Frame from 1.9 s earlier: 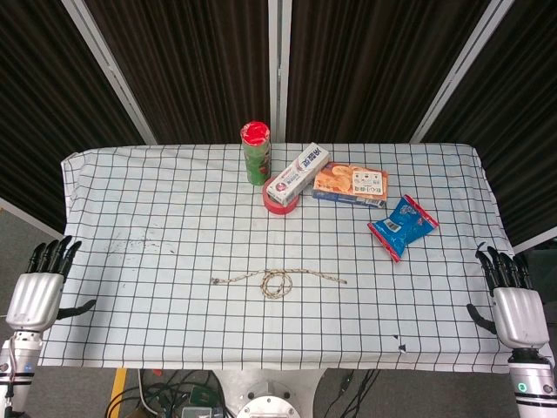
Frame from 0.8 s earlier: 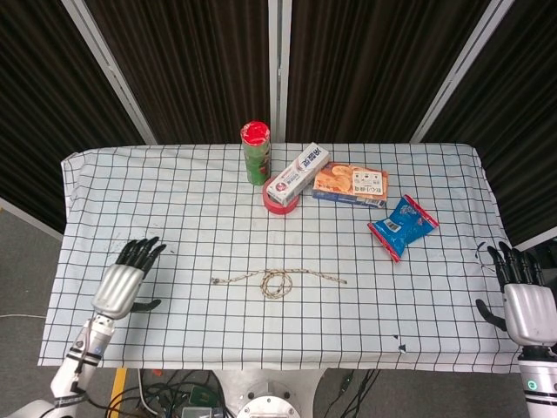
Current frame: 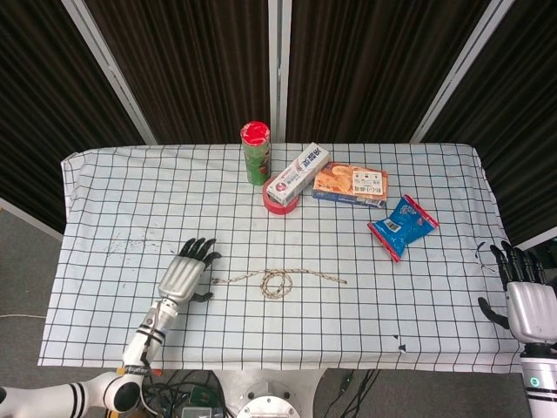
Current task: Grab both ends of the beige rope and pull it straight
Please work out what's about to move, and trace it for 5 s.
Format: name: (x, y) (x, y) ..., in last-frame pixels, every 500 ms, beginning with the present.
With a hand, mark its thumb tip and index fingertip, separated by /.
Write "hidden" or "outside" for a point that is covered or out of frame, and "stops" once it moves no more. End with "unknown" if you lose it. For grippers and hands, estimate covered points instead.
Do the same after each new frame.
left robot hand: (212, 294)/(220, 256) (225, 289)/(230, 263) (224, 283)/(228, 268) (223, 279)/(226, 272) (223, 278)/(224, 274) (222, 277)/(222, 273) (220, 274)/(220, 270) (215, 273)/(215, 268) (213, 273)/(213, 268) stops
right robot hand: (480, 298)/(491, 246) (483, 296)/(496, 244) (482, 296)/(495, 244) (483, 295)/(498, 244) (484, 295)/(499, 244) (481, 296)/(496, 244) (473, 299)/(483, 247) (422, 305)/(418, 263) (380, 287)/(375, 260) (357, 284)/(352, 259) (339, 282)/(335, 262)

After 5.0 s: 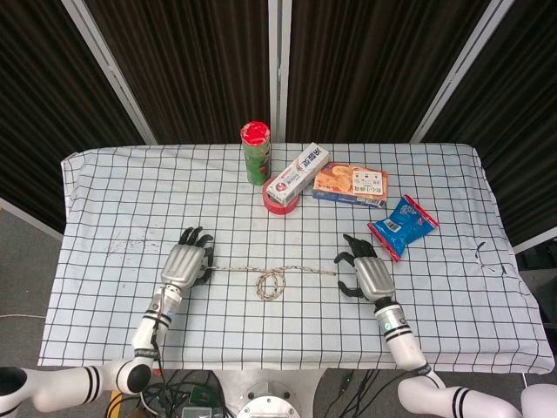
left robot hand: (211, 270)/(211, 266) (210, 270)/(210, 266) (208, 269)/(208, 265) (208, 269)/(208, 265) (208, 269)/(208, 266) (208, 269)/(208, 266) (206, 269)/(206, 265) (196, 265)/(196, 260) (178, 262)/(178, 259) (160, 261)/(160, 257) (146, 260)/(146, 257)
right robot hand: (339, 282)/(335, 262) (329, 279)/(325, 260) (322, 277)/(319, 263) (321, 274)/(319, 265) (322, 273)/(320, 267) (322, 273)/(321, 269) (326, 272)/(324, 267) (334, 271)/(333, 267) (363, 279)/(362, 275) (388, 287)/(387, 283) (407, 289)/(406, 286)

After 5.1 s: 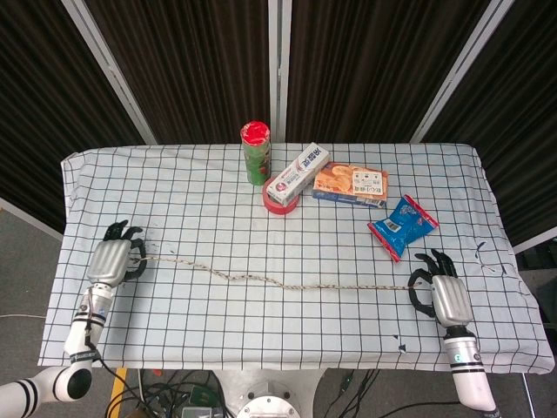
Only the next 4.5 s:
left robot hand: (144, 260)/(144, 257) (144, 265)/(144, 260) (146, 268)/(146, 265) (148, 273)/(148, 269) (151, 276)/(151, 272) (151, 277)/(150, 273) (152, 277)/(152, 268) (147, 273)/(148, 251) (121, 288)/(116, 250) (91, 317)/(80, 265)
right robot hand: (411, 289)/(410, 286) (417, 291)/(416, 287) (419, 292)/(419, 288) (420, 294)/(419, 290) (419, 295)/(418, 292) (420, 295)/(419, 292) (419, 297)/(418, 286) (427, 299)/(427, 269) (453, 305)/(458, 261) (474, 317)/(481, 269)

